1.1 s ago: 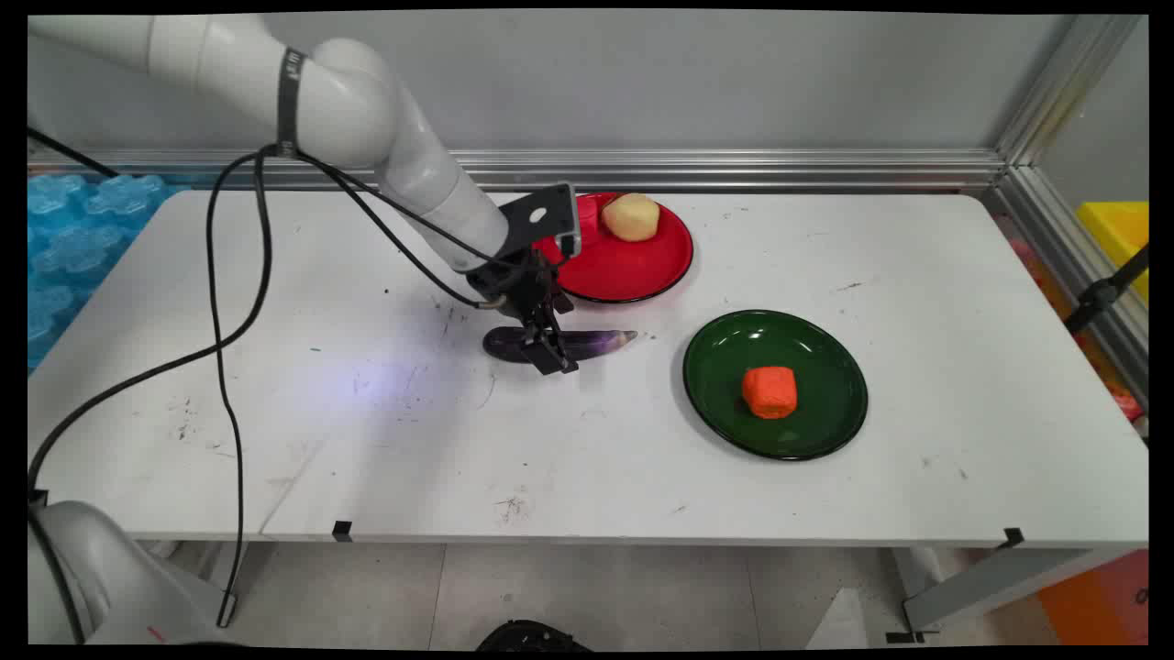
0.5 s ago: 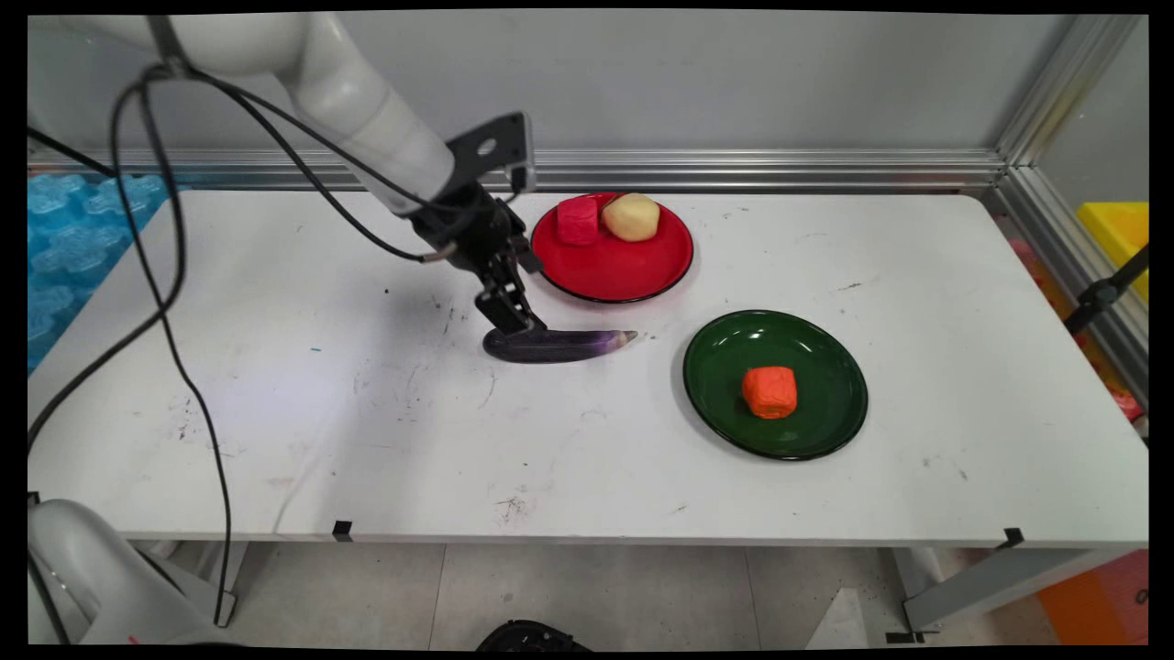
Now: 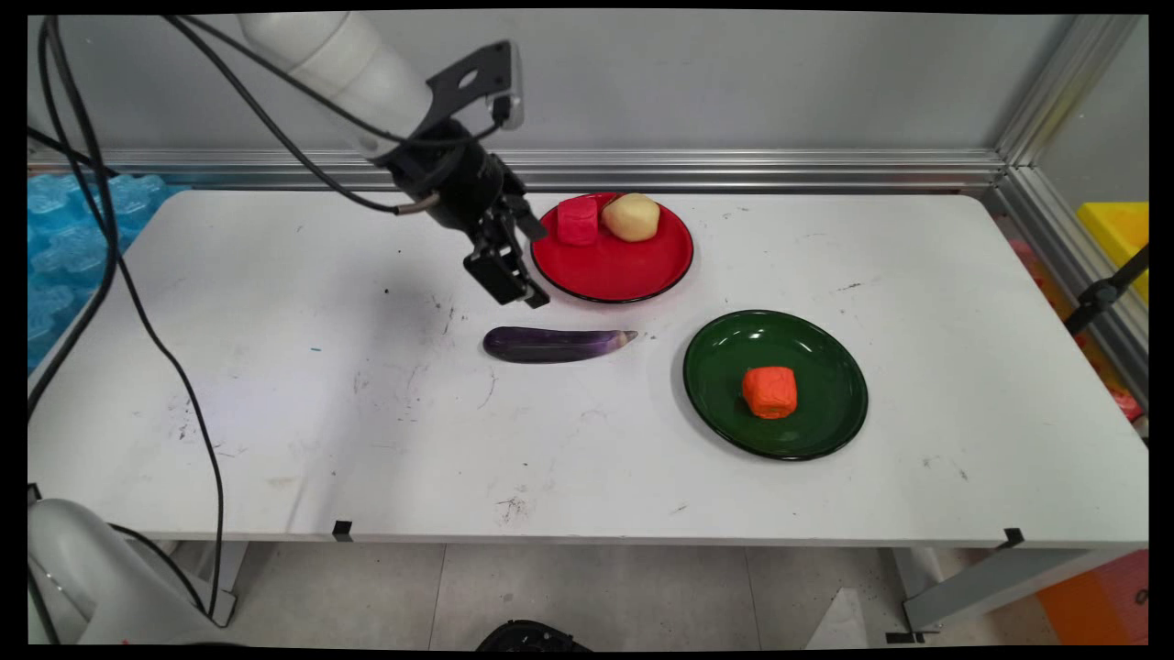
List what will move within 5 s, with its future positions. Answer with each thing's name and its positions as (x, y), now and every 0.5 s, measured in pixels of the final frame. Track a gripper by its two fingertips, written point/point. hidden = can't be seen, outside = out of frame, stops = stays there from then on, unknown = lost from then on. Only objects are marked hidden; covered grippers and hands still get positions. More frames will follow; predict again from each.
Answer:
orange carrot piece: (770, 391) (770, 391) (770, 391) (770, 391) (770, 391) (770, 391) (772, 371) (774, 346) (776, 321) (737, 293) (689, 309)
robot gripper: (536, 301)/(534, 233) (606, 299)/(600, 229) (693, 325)/(682, 253) (745, 370)/(733, 299) (765, 397)/(752, 327) (776, 419)/(763, 351) (780, 402)/(768, 342) (782, 374)/(772, 324) (785, 346)/(775, 307) (745, 316)/(737, 279) (695, 332)/(689, 295)

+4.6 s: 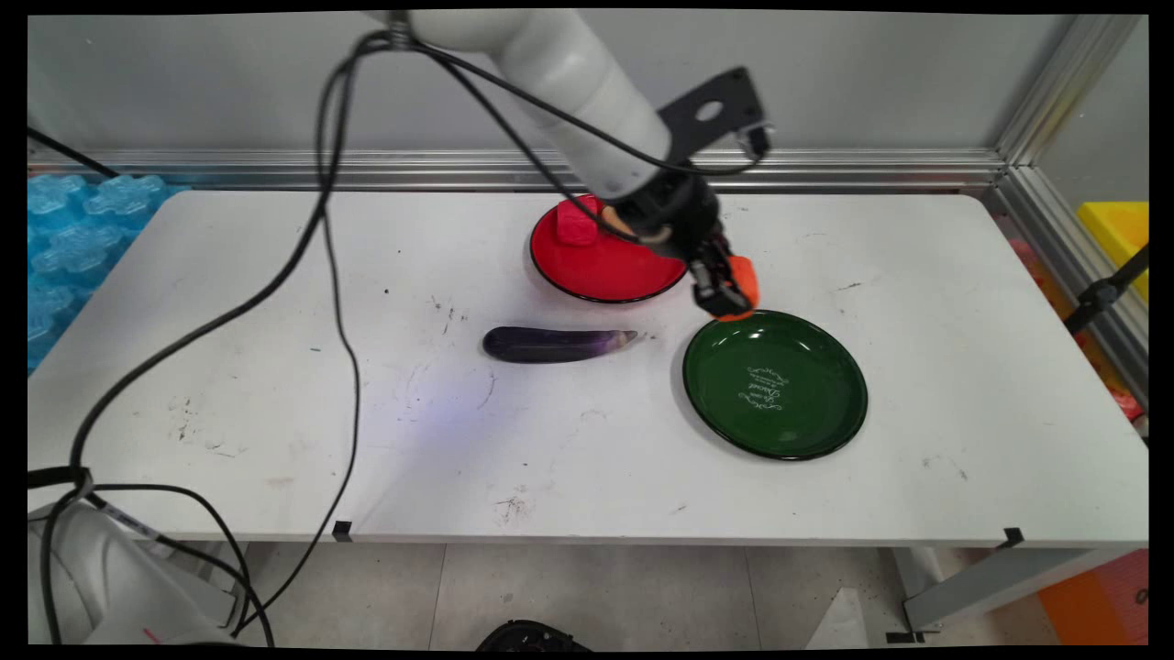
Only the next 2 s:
orange carrot piece: (728, 288) (679, 315) (631, 341) (598, 367) (598, 389)
robot gripper: (736, 310)/(728, 273) (685, 338)/(679, 301) (635, 366)/(631, 328) (602, 393)/(598, 354) (602, 412)/(598, 374)

